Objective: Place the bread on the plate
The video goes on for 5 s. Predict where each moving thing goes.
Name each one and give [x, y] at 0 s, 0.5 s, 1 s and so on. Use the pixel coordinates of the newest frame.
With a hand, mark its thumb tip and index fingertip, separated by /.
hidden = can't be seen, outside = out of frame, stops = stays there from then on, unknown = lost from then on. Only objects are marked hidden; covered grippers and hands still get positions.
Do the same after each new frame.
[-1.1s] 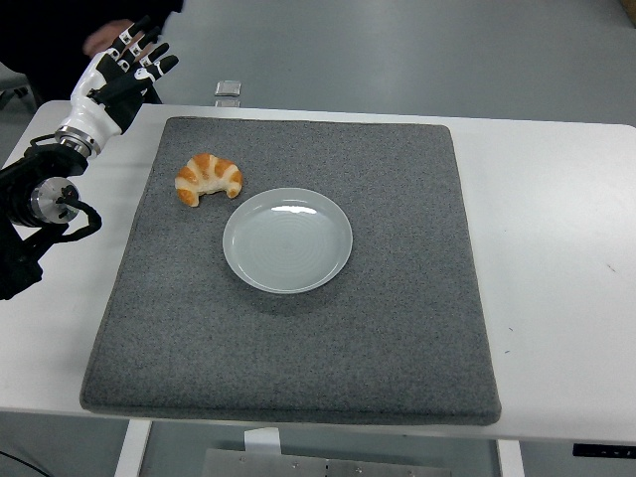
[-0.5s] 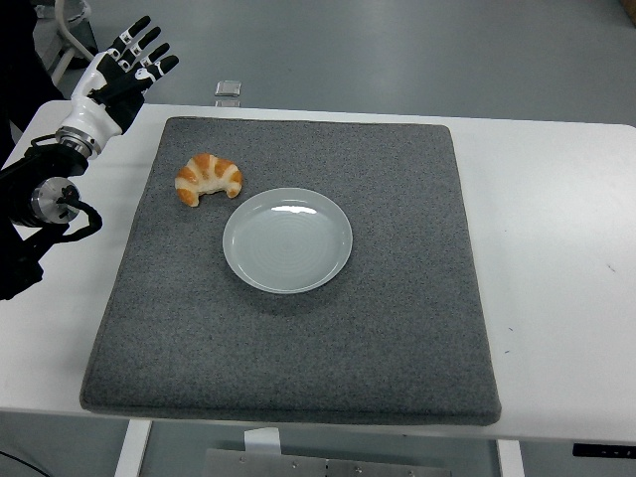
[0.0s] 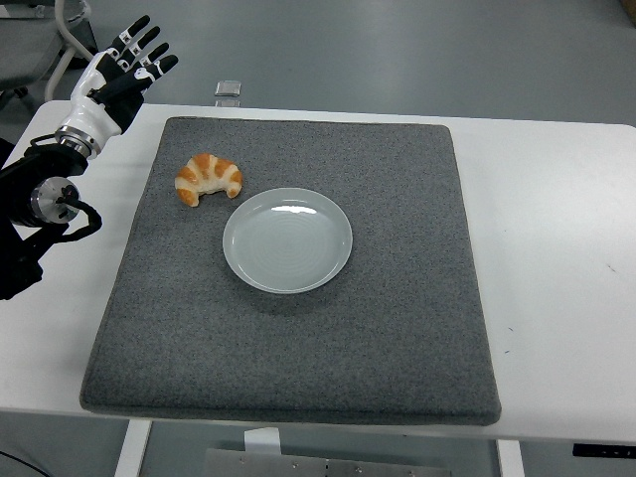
croissant: [209, 178] [209, 178] [209, 178] [209, 178] [209, 178] [209, 178] [209, 178] [214, 174] [195, 129] [179, 107] hidden
black and white robot hand: [177, 58]/[148, 17] [179, 58]/[151, 18] [188, 46]/[161, 2] [214, 75]/[203, 1] [204, 187]/[222, 106] [206, 201]/[215, 129] [219, 198]/[220, 131] [228, 191]/[229, 154] [209, 146]/[209, 109] [195, 124]/[193, 86] outside

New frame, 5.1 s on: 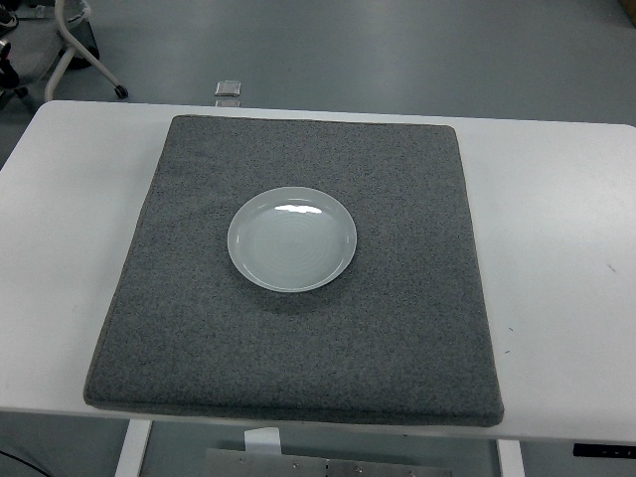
croissant: hidden hidden [323, 151] [295, 203] [282, 217] [273, 221] [274, 226] [274, 229] [281, 217] [282, 224] [281, 228]
black and white robot hand: outside outside [327, 173]/[357, 131] [299, 224]/[326, 187] [287, 235]/[311, 200] [279, 238]/[300, 203] [280, 243]/[302, 204] [281, 249]/[304, 184] [287, 228]/[307, 152] [280, 128]/[281, 56] [274, 70]/[263, 0]

